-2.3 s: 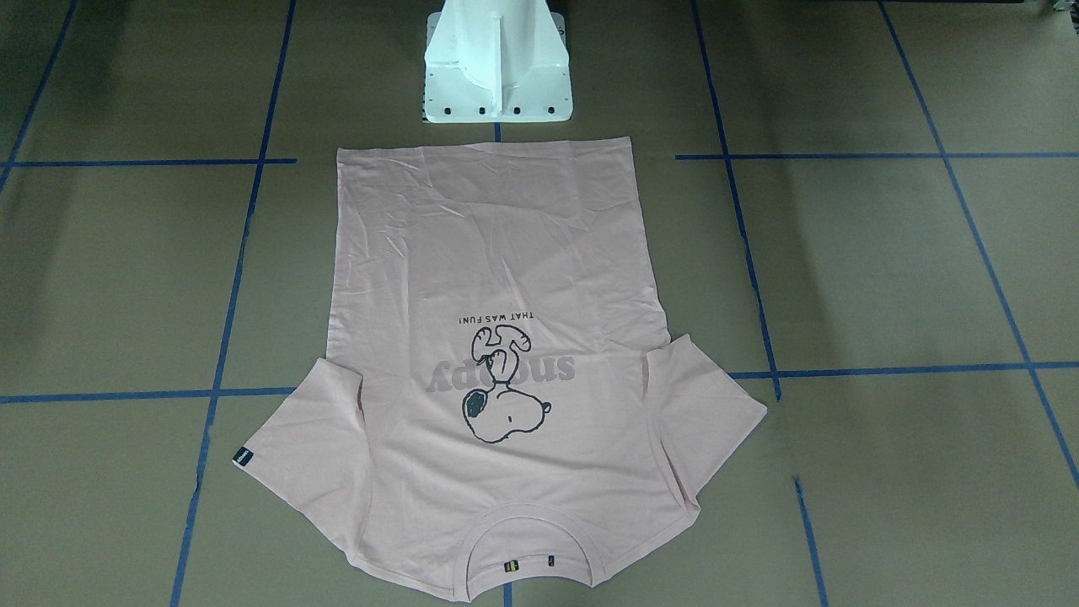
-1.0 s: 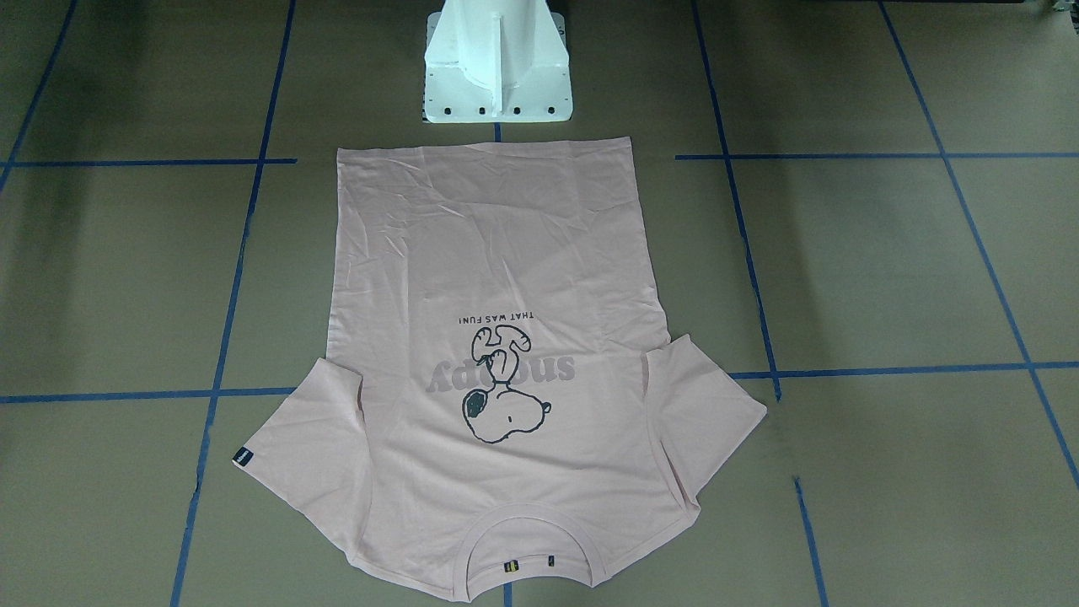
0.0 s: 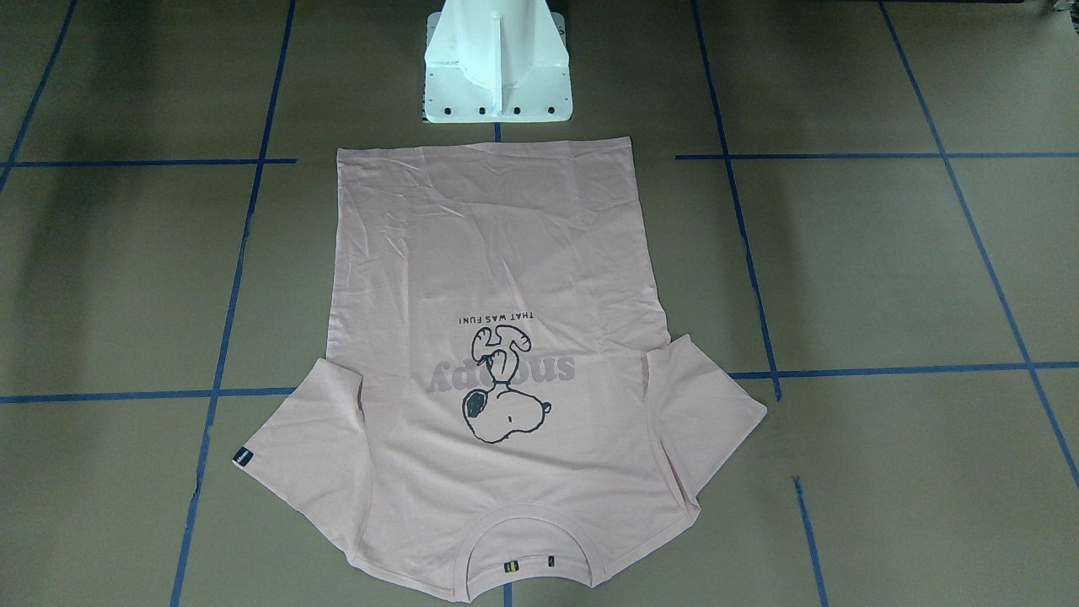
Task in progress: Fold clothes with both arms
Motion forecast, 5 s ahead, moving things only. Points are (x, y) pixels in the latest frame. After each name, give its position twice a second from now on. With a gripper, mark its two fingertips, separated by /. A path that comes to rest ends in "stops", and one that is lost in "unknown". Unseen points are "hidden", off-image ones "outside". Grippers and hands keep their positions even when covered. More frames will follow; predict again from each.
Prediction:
robot's right gripper: outside (29, 409)/outside (206, 432)/(128, 445) (260, 449)/(197, 456) (271, 457)/(219, 461) (270, 455)/(222, 458) (267, 455)/(227, 458) (253, 460)/(252, 460) (289, 465)/(288, 465) (373, 453)/(372, 453) (407, 449)/(384, 447)

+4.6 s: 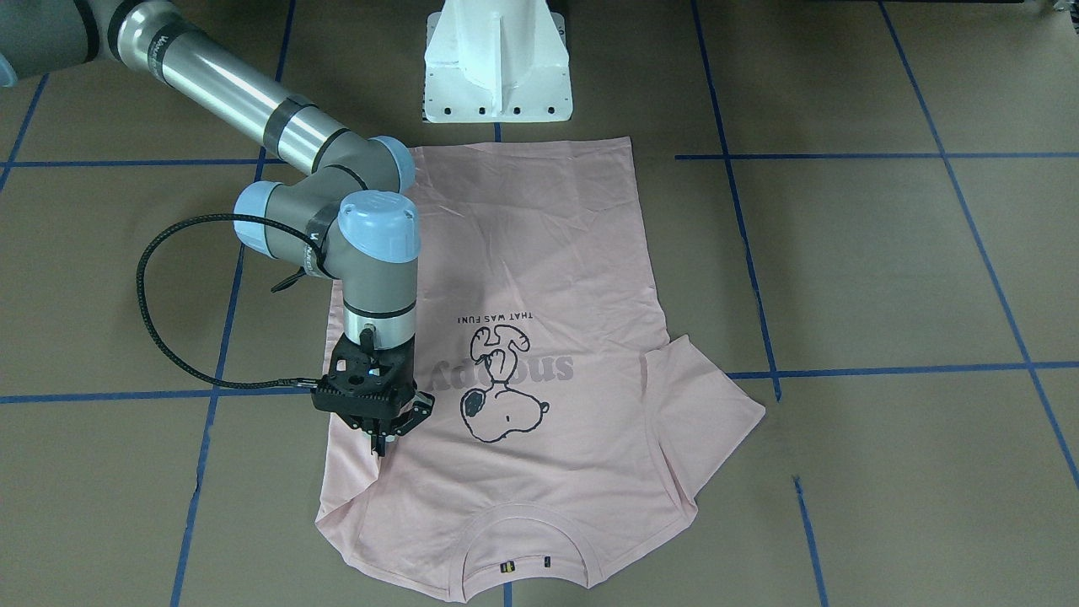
robot's left gripper: outside outside outside/(1009, 303) (911, 382)/(855, 365) (792, 419)/(751, 413) (770, 424)/(734, 420) (767, 424)/(735, 420) (764, 421)/(736, 418) (751, 419)/(750, 419) (720, 407)/(719, 407) (642, 397)/(641, 397)
robot's right gripper: (381, 451)/(379, 451) (417, 448)/(385, 445) (361, 457)/(282, 464) (120, 457)/(27, 487) (10, 433)/outside stops

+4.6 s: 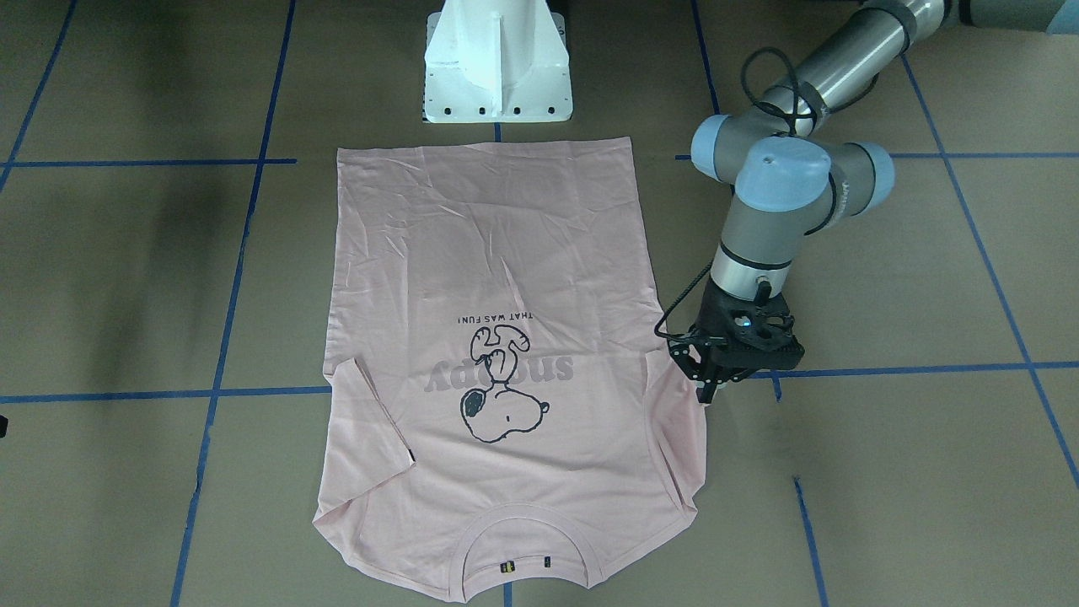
robot's left gripper: (703, 403)/(702, 403) (622, 402)/(621, 402) (608, 419)/(600, 419) (640, 364)/(573, 354) (644, 286)/(578, 269) (627, 197)/(569, 182) (624, 149)/(583, 147) (627, 136)/(592, 137) (628, 138)/(595, 139) (630, 142)/(598, 143) (630, 145)/(600, 146)
robot's right gripper: (3, 431)/outside (3, 431)/outside (6, 431)/outside (79, 384)/outside (252, 261)/(181, 278) (338, 170)/(279, 181) (359, 146)/(303, 155) stops

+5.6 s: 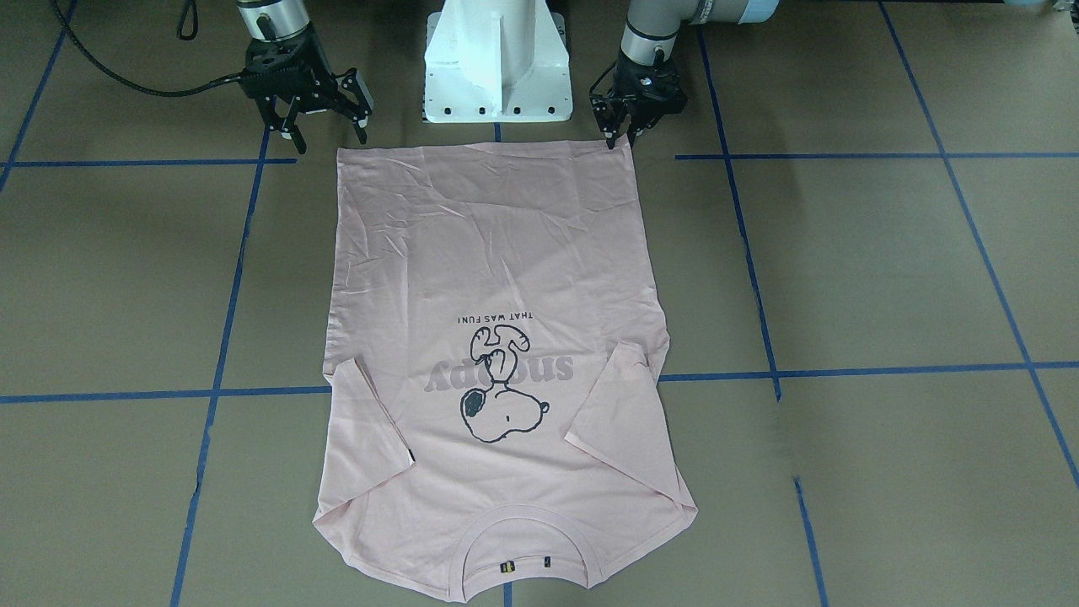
pink Snoopy T-shirt: (497, 374) (497, 374) (497, 374) (497, 374) (497, 374) (497, 374) (497, 374) (497, 374) (498, 370) (505, 327) (511, 285)
robot's left gripper: (626, 151)/(609, 152) (620, 152)/(615, 153) (617, 153)/(617, 153) (619, 158)/(618, 158) (622, 164)/(621, 164) (622, 165)/(620, 165) (622, 165)/(621, 165) (621, 163)/(620, 163) (620, 161)/(619, 161) (620, 119)/(619, 119) (638, 23)/(637, 23)
robot's right gripper: (363, 143)/(307, 152) (362, 143)/(306, 152) (360, 142)/(305, 151) (358, 140)/(313, 144) (358, 145)/(323, 145) (357, 150)/(329, 150) (357, 152)/(332, 152) (355, 153)/(339, 153) (345, 158)/(345, 158) (339, 136)/(338, 136) (324, 46)/(324, 46)

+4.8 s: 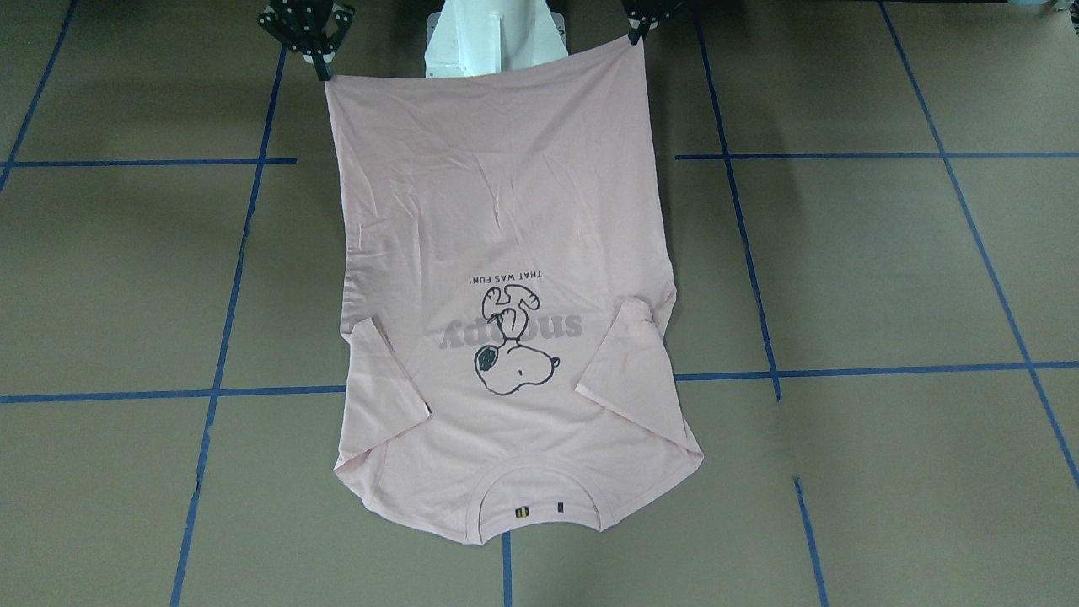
pink Snoopy T-shirt: (509, 303) (514, 263) (518, 289) (521, 321) (525, 348) (527, 352) stops
robot's left gripper: (631, 55)/(630, 55) (635, 32)/(634, 32) (647, 140)/(646, 140) (679, 241)/(678, 241) (698, 350)/(697, 350) (739, 443)/(712, 440) (768, 411)/(698, 397) (758, 318)/(695, 302) (691, 267)/(648, 260) (675, 262)/(641, 257) (658, 259)/(653, 258)
robot's right gripper: (328, 83)/(328, 83) (336, 39)/(335, 39) (349, 117)/(349, 117) (348, 262)/(347, 262) (360, 367)/(360, 367) (344, 454)/(324, 453) (370, 447)/(296, 447) (364, 432)/(288, 434) stops

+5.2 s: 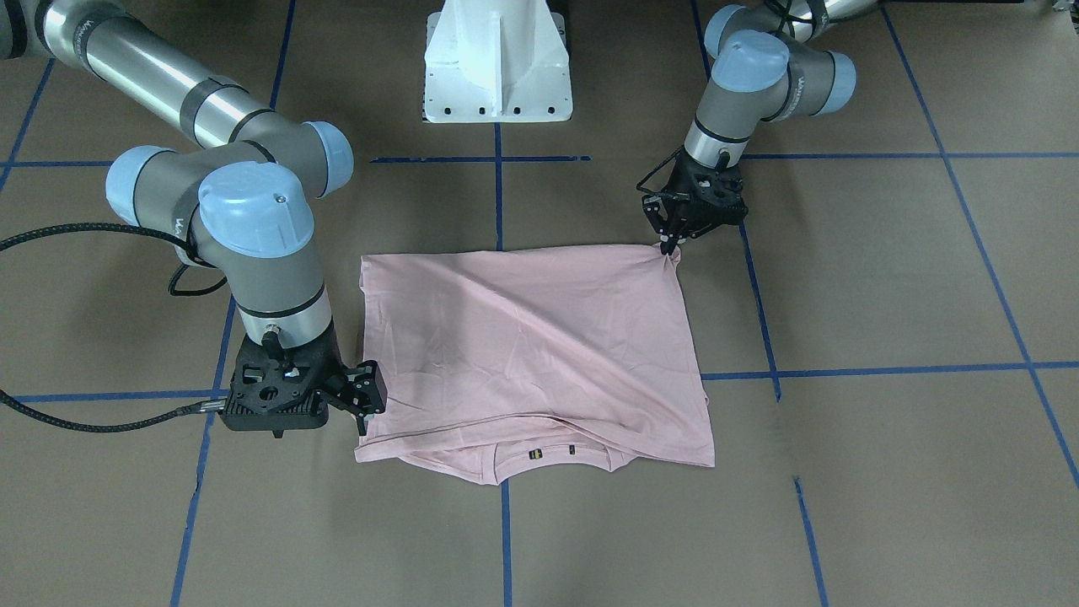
pink Snoopy T-shirt: (531, 357) (574, 390) (618, 423) (650, 447) stops
robot's left gripper: (660, 256)/(660, 256) (731, 291)/(731, 291) (809, 446)/(807, 446) (824, 564)/(820, 563) (850, 554)/(789, 539) (863, 535)/(784, 513) (858, 532)/(779, 510) (857, 527)/(779, 505) (859, 522)/(781, 500) stops
robot's right gripper: (361, 429)/(285, 432) (359, 429)/(283, 432) (358, 430)/(282, 432) (360, 430)/(283, 432) (407, 412)/(335, 411) (507, 373)/(450, 370) (538, 352)/(494, 350) (538, 345)/(502, 343) (537, 343)/(506, 340) stops

